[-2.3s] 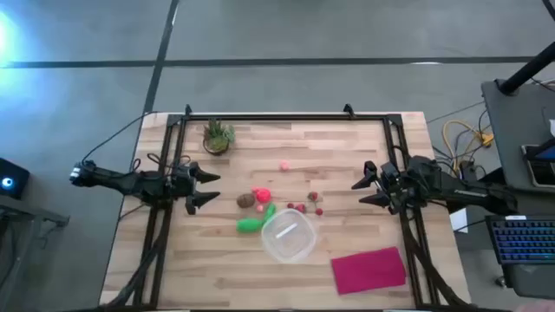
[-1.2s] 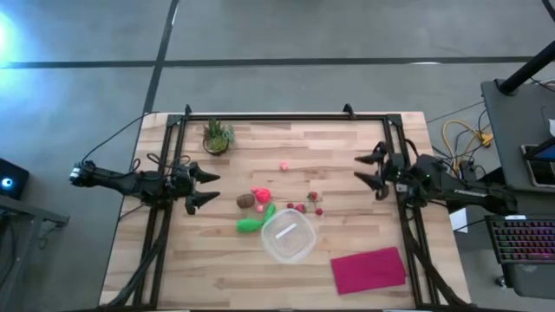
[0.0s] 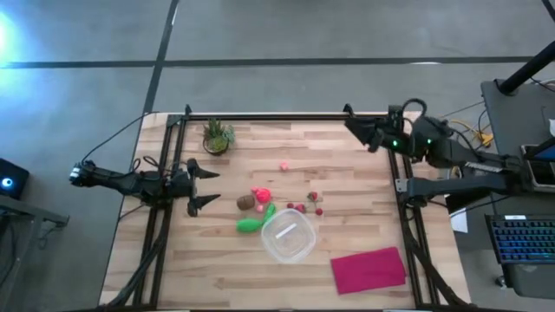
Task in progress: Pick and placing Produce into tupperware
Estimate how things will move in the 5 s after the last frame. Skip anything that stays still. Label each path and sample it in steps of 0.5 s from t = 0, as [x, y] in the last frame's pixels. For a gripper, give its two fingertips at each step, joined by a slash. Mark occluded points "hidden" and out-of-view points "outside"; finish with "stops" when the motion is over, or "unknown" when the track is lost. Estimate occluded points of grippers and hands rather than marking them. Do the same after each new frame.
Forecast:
robot's right gripper: [344, 121]/[346, 118] [312, 121]/[319, 118] [334, 166]/[344, 156] [326, 212]/[334, 202] [317, 224]/[328, 219] [316, 215]/[326, 210] [316, 214]/[325, 207] [313, 214]/[320, 206] [314, 213]/[320, 207] [316, 212]/[319, 209] [305, 215]/[309, 211]

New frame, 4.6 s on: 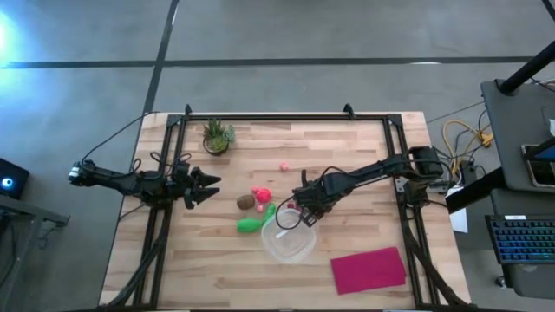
robot's right gripper: [316, 213]/[319, 209] [303, 213]/[306, 209] [297, 218]/[300, 213] [294, 222]/[299, 213] [312, 194]/[313, 182] [320, 193]/[316, 182] [315, 198]/[311, 187] [313, 200]/[309, 189] stops

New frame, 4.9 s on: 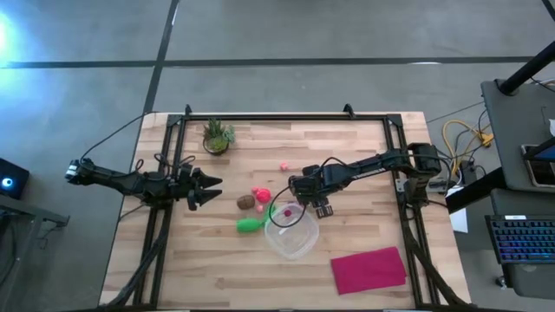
red strawberry: hidden hidden hidden hidden [302, 218] [302, 218] [302, 218] [302, 218] [302, 218] [301, 227] [301, 229]
robot's right gripper: [313, 200]/[311, 192] [311, 194]/[310, 185] [311, 205]/[310, 196] [299, 219]/[298, 210] [294, 212]/[295, 198] [305, 193]/[309, 183] [307, 194]/[312, 184] [295, 195]/[299, 186] [295, 200]/[299, 191] [298, 210]/[301, 200] [304, 210]/[304, 199]

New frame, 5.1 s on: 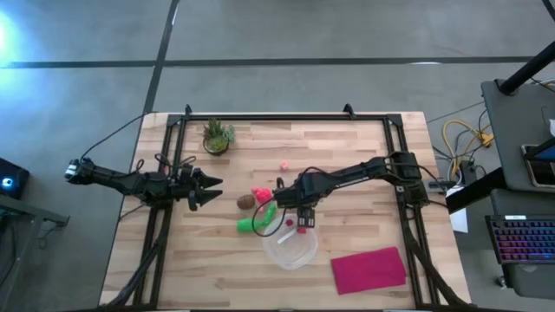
robot's right gripper: [304, 210]/[304, 199] [300, 211]/[301, 200] [301, 211]/[302, 201] [300, 209]/[301, 201] [292, 210]/[294, 201] [288, 229]/[290, 219] [287, 211]/[293, 197] [291, 207]/[298, 197] [285, 208]/[292, 198] [287, 207]/[294, 197] [288, 211]/[295, 201]

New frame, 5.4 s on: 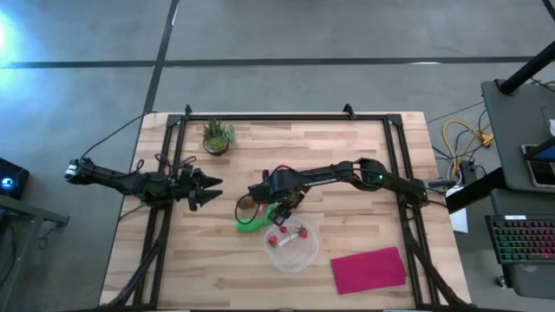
robot's right gripper: [289, 213]/[294, 205] [284, 208]/[287, 203] [283, 221]/[286, 216] [285, 237]/[288, 230] [280, 218]/[287, 205] [282, 169]/[291, 160] [282, 165]/[291, 157] [281, 169]/[289, 161] [281, 170]/[287, 164] stops

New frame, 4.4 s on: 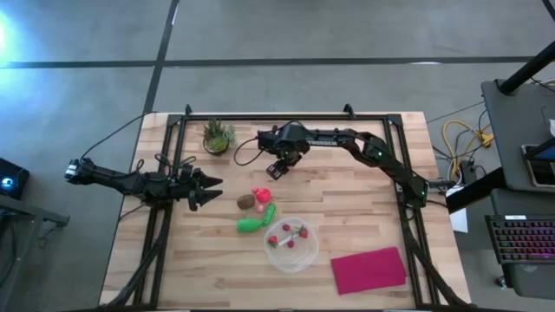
round red fruit: [263, 196] [263, 196] [263, 196] hidden hidden [263, 196] [263, 196] [263, 196] [269, 194] [281, 203] [292, 237]
robot's right gripper: [284, 171]/[289, 167] [282, 170]/[286, 166] [286, 189]/[289, 184] [293, 232]/[296, 226] [290, 229]/[295, 217] [264, 204]/[267, 188] [263, 202]/[264, 185] [263, 201]/[264, 186] [267, 198]/[268, 185] [285, 213]/[287, 197] [291, 246]/[295, 230]

